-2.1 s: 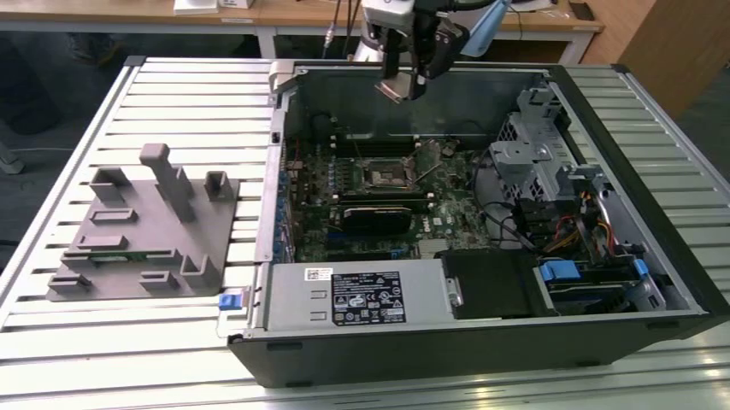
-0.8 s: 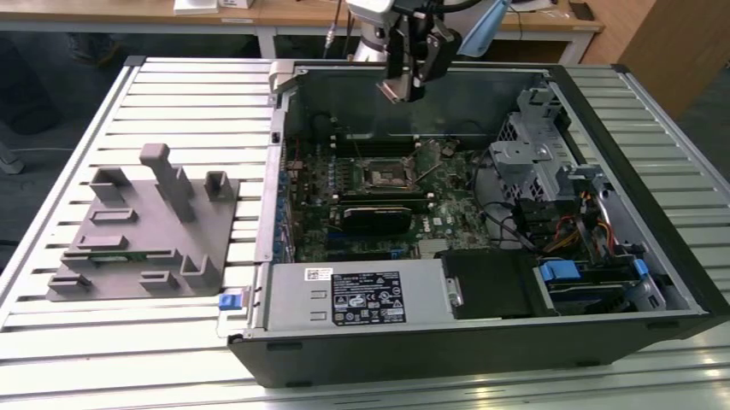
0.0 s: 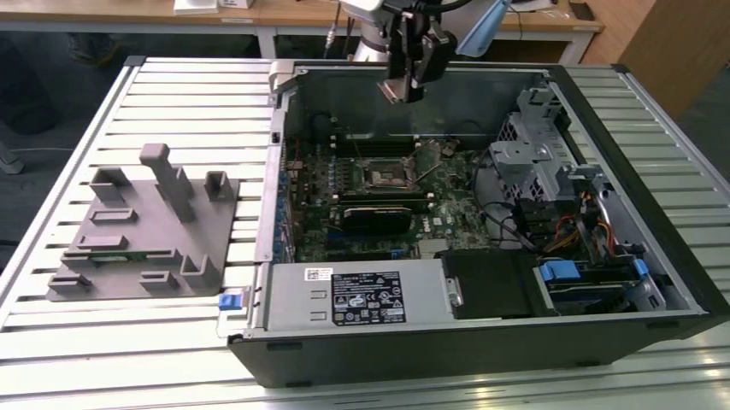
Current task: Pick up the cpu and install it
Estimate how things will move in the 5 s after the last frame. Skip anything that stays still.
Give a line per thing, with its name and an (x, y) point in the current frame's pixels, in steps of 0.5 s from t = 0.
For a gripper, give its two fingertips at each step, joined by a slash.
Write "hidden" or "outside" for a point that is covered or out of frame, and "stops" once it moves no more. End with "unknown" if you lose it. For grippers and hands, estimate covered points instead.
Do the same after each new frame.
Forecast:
square silver CPU: (401, 90) (402, 91) (402, 92) (403, 94) (402, 98) (402, 103) (402, 107) (401, 112) (399, 117) (398, 121) (397, 125)
gripper: (411, 108)/(396, 87) (410, 109)/(397, 88) (409, 110)/(399, 89) (408, 112)/(401, 90) (407, 115)/(401, 93) (406, 120)/(401, 98) (405, 125)/(400, 104) (404, 130)/(399, 109) (402, 135)/(397, 114) (400, 140)/(395, 119) (399, 144)/(395, 123)

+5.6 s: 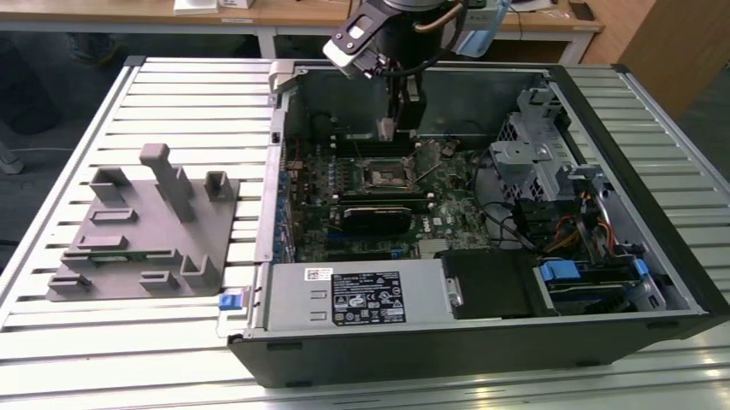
square silver CPU: (396, 130) (396, 132) (397, 134) (398, 136) (398, 138) (398, 142) (397, 144) (396, 147) (395, 149) stops
gripper: (399, 147)/(395, 126) (400, 149)/(396, 127) (403, 150)/(398, 129) (402, 151)/(397, 131) (401, 155)/(396, 134) (400, 157)/(396, 137) (400, 160)/(395, 140) (399, 163)/(395, 143) (399, 166)/(394, 146) stops

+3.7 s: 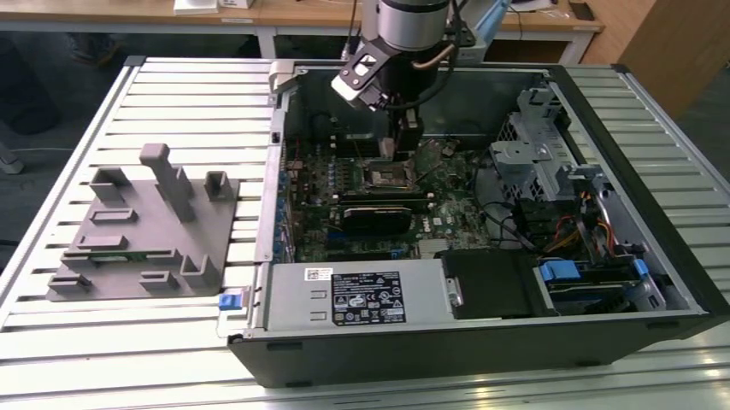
square silver CPU: (396, 148) (395, 150) (394, 152) (393, 155) (392, 157) (392, 160) (391, 163) (390, 165) (390, 168) stops
gripper: (399, 165)/(395, 145) (399, 167)/(394, 147) (398, 168)/(394, 148) (396, 170)/(391, 150) (394, 173)/(390, 153) (393, 175)/(389, 155) (392, 177)/(388, 157) (392, 179)/(387, 160) (390, 181)/(387, 162) stops

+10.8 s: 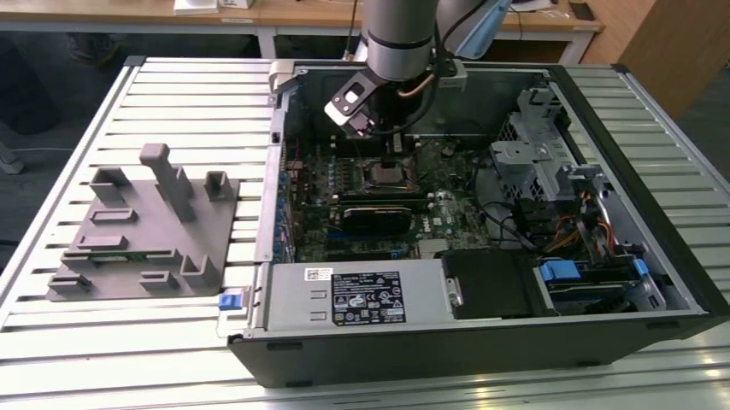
gripper: (388, 173)/(387, 166) (388, 168)/(388, 168) (388, 166)/(388, 166) (389, 165)/(388, 165) (389, 162)/(389, 162) (389, 159)/(389, 159) (390, 156)/(390, 156) (390, 153)/(390, 153) (391, 146)/(391, 145) (392, 136)/(392, 136) (393, 137)/(393, 137)

